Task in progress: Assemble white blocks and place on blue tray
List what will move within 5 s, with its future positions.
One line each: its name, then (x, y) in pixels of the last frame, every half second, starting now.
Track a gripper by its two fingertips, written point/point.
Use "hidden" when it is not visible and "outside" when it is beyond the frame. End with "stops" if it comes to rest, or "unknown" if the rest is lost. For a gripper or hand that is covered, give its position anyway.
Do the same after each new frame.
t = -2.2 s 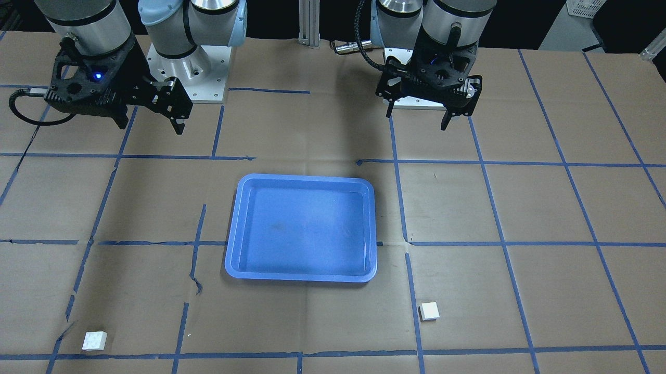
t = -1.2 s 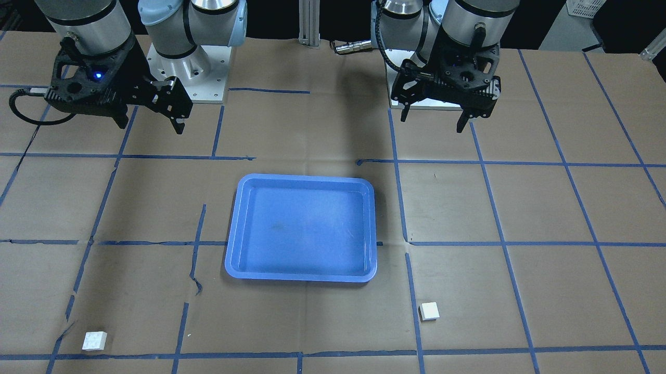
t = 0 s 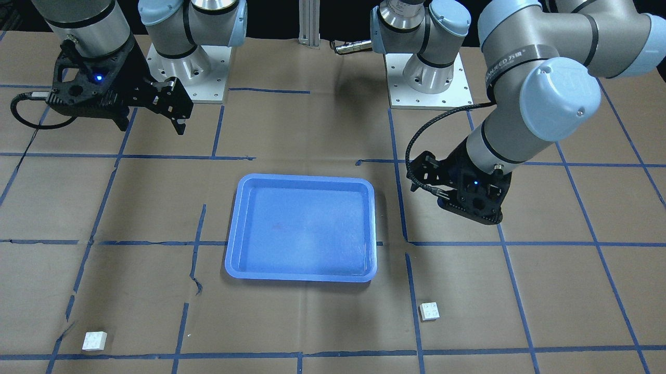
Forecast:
white block: (429, 311) (429, 311) (429, 311) (429, 311) hidden hidden hidden (388, 265) (358, 244) (323, 220) (317, 218)
robot's left gripper: (458, 205)/(415, 188) (466, 258)/(425, 234) (463, 295)/(431, 260) (453, 320)/(433, 280) (442, 327)/(428, 288) (435, 322)/(427, 295) (434, 312)/(429, 296) (393, 273)/(390, 257) (350, 230)/(348, 215) (325, 220)/(324, 207) (322, 228)/(321, 215)
robot's right gripper: (181, 131)/(129, 128) (181, 125)/(126, 136) (169, 122)/(119, 147) (120, 130)/(84, 169) (43, 161)/(18, 208) (3, 235)/outside (46, 282)/(28, 336) (75, 305)/(60, 354) (95, 304)/(84, 350) (91, 315)/(77, 360) (94, 313)/(81, 358)

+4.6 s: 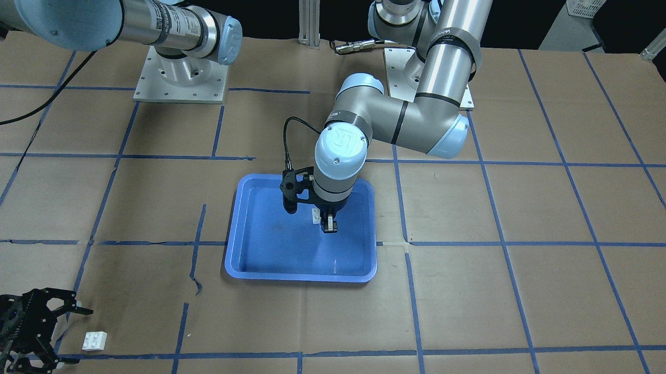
white block: (95, 341) (95, 339) (95, 338) (93, 337) (84, 337) (122, 304) (164, 268) (209, 238) (259, 227) (286, 218) (295, 220)
robot's left gripper: (324, 222)/(323, 209) (322, 229)/(321, 215) (322, 236)/(320, 212) (336, 237)/(331, 201) (377, 208)/(364, 170) (405, 181)/(377, 150) (428, 176)/(385, 161) (435, 176)/(390, 171) (446, 178)/(400, 174) (450, 173)/(404, 169) (449, 141)/(402, 136)
robot's right gripper: (91, 315)/(77, 360) (94, 313)/(81, 357) (95, 323)/(88, 348) (91, 329)/(86, 347) (81, 329)/(75, 347) (86, 299)/(80, 318) (144, 254)/(142, 271) (204, 231)/(203, 246) (259, 221)/(257, 234) (283, 212)/(280, 224) (293, 214)/(292, 226)

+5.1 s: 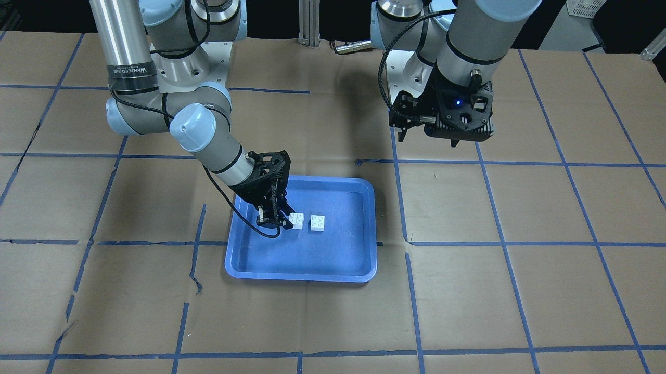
robot's right gripper: (294, 214)/(293, 226) (298, 212)/(296, 224) (298, 213)/(296, 225) (299, 213)/(298, 224) (300, 213)/(299, 224) (300, 214)/(299, 226) (302, 214)/(300, 225) (303, 205)/(300, 230) (303, 208)/(297, 240) (294, 212)/(284, 244) (271, 208)/(255, 243)

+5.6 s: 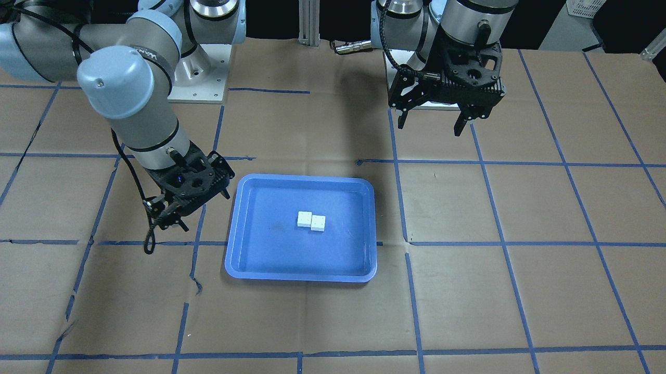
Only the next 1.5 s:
robot's right gripper: (226, 196)/(189, 225) (199, 160)/(149, 172) (189, 149)/(136, 151) (184, 137)/(130, 138)

